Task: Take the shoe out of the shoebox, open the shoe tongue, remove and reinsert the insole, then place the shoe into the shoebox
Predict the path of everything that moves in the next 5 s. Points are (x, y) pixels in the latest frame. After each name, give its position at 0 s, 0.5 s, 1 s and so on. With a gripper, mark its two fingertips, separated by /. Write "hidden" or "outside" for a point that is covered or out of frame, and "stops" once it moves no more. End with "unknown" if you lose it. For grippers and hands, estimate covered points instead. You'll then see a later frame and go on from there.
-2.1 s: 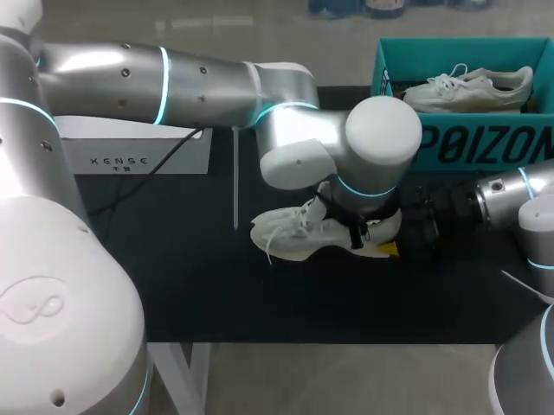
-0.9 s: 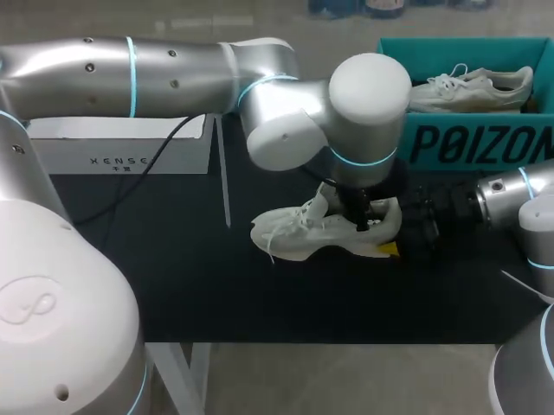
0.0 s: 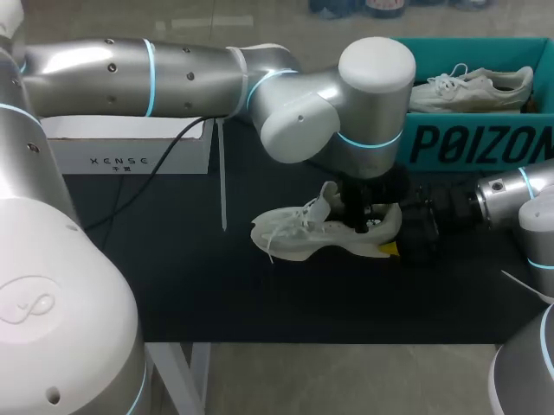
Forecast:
robot's left gripper: (353, 226)/(353, 229) (354, 223)/(356, 235) (353, 227)/(355, 240) (353, 236)/(353, 238) (351, 235)/(351, 236) (350, 230)/(350, 230) (351, 219)/(351, 220) (346, 207)/(346, 207) (351, 209)/(351, 210) (356, 208)/(356, 211) (358, 204)/(359, 215)

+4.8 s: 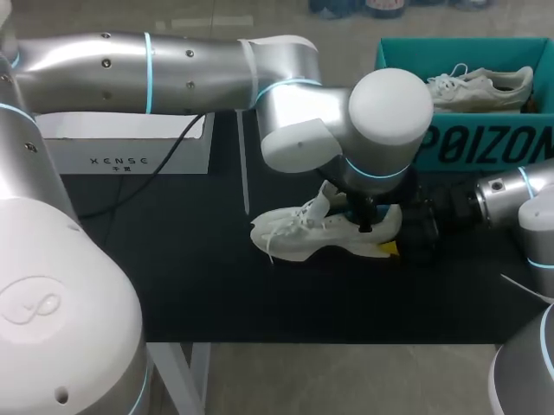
blue insole: (329, 225) (329, 224) (331, 223) (336, 220) (359, 213) (412, 190) (420, 164) (383, 142) (357, 133) (355, 129) (354, 120)
robot's left gripper: (358, 203)/(359, 215) (362, 210)/(362, 212) (365, 208)/(365, 210) (368, 203)/(368, 205) (395, 202)/(395, 204) (456, 185)/(457, 188) (461, 137)/(461, 139) (405, 104)/(405, 105) (369, 96)/(370, 98) (372, 99)/(372, 100) (360, 68)/(360, 68)

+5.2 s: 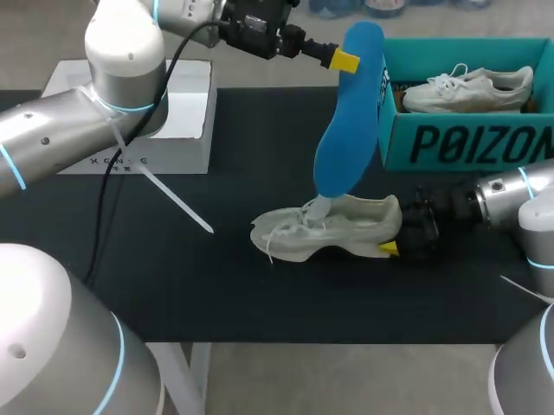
blue insole: (351, 115) (333, 111) (315, 106) (304, 104) (303, 104) (303, 104) (303, 103) (303, 103) (303, 103) (304, 95) (302, 95)
robot's left gripper: (356, 66)/(356, 66) (329, 52)/(329, 52) (304, 53)/(304, 53) (305, 52)/(305, 52) (305, 52)/(305, 52) (305, 52)/(305, 52) (305, 52)/(305, 52) (305, 52)/(305, 52) (305, 52)/(305, 52) (303, 39)/(303, 39) (296, 37)/(296, 37)
robot's right gripper: (379, 248)/(373, 220) (379, 248)/(373, 220) (379, 249)/(373, 219) (386, 252)/(380, 218) (421, 245)/(414, 210) (425, 222)/(418, 186) (419, 216)/(414, 177) (416, 211)/(412, 173) (423, 202)/(419, 165) (414, 200)/(410, 164) (405, 199)/(401, 163)

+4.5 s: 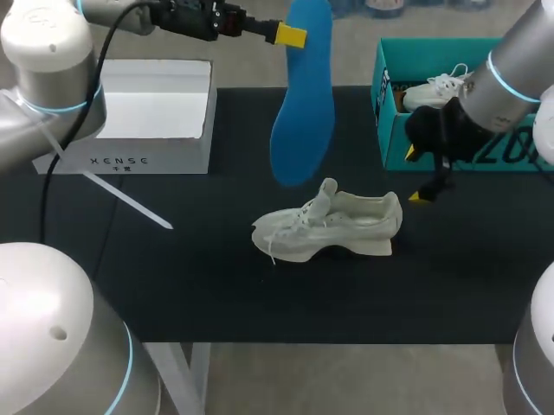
white sneaker: (327, 227) (327, 227) (327, 227) (327, 227) (327, 227) (328, 227) (336, 222) (355, 214) (364, 208) (380, 201) (384, 205)
robot's right gripper: (414, 200)/(410, 164) (405, 199)/(401, 163) (382, 200)/(378, 166) (373, 208)/(370, 176) (368, 218)/(364, 189) (362, 212)/(361, 205) (369, 199)/(369, 197) (389, 189)/(389, 187) (392, 189)/(392, 187) (423, 189)/(424, 188) (422, 197)/(424, 196)

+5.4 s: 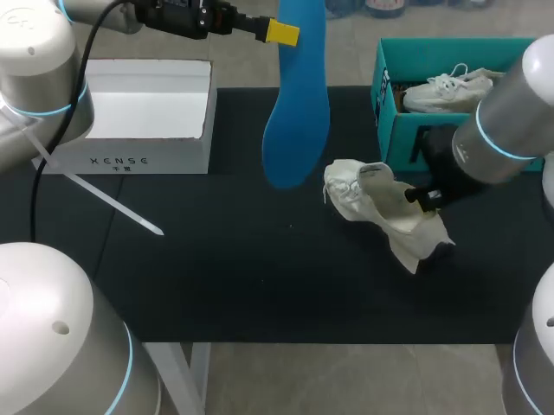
white sneaker: (387, 211) (384, 214) (380, 218) (373, 227) (367, 236) stops
robot's right gripper: (423, 211)/(424, 210) (417, 217)/(419, 217) (409, 228)/(411, 228) (397, 237)/(399, 237) (391, 250)/(393, 250) (381, 235)/(405, 239) (384, 217)/(425, 227) (387, 216)/(427, 227) (415, 179)/(445, 203) (421, 161)/(438, 193) (411, 144)/(416, 182)

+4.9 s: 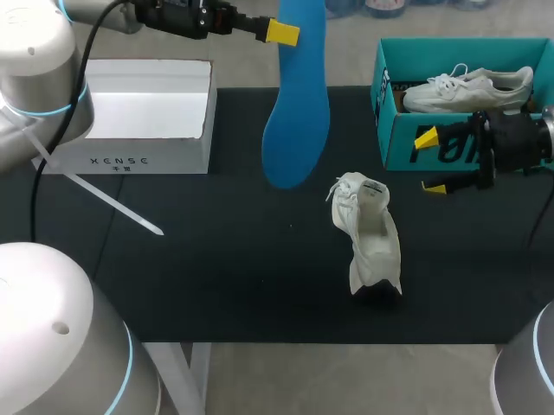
blue insole: (298, 93) (298, 93) (298, 93) (298, 93) (299, 92) (300, 90) (301, 88) (306, 116) (311, 143) (314, 160) (319, 156)
robot's left gripper: (296, 38)/(296, 38) (296, 38)/(296, 38) (296, 38)/(296, 38) (296, 38)/(296, 38) (296, 38)/(296, 38) (296, 38)/(296, 38) (298, 44)/(297, 44) (305, 115)/(304, 117) (305, 130)/(305, 132) stops
robot's right gripper: (416, 147)/(423, 184) (395, 136)/(397, 176) (363, 134)/(366, 175) (350, 137)/(351, 177) stops

